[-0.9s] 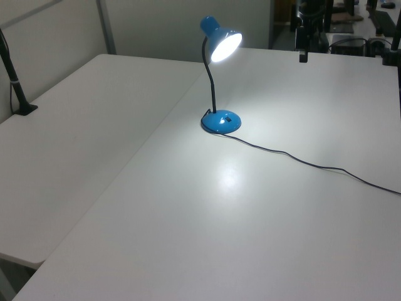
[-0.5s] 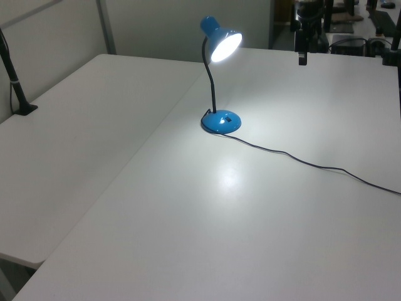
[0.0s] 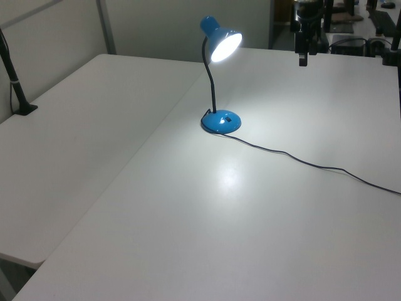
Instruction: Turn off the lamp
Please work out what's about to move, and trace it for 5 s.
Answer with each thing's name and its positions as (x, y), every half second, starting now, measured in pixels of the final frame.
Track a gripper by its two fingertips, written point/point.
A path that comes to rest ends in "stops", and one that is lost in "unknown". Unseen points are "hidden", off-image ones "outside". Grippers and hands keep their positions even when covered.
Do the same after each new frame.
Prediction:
gripper: (313, 55)/(304, 66) (294, 70)/(291, 72) (271, 76)/(271, 76) (272, 87)/(272, 88) (251, 100)/(250, 100) (240, 114)/(240, 114) (234, 120)/(234, 120) (226, 124)/(226, 124) (224, 121)/(224, 121) (225, 120)/(225, 120) (229, 115)/(229, 115)

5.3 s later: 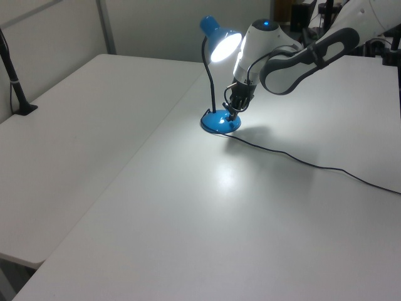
gripper: (232, 119)/(232, 119) (233, 121)/(233, 121) (232, 121)/(232, 121) (231, 122)/(230, 122) (228, 118)/(228, 118) (228, 120)/(228, 120) (229, 121)/(228, 121) (233, 122)/(233, 122) (273, 86)/(266, 91) (308, 56)/(298, 68) (313, 51)/(304, 63)

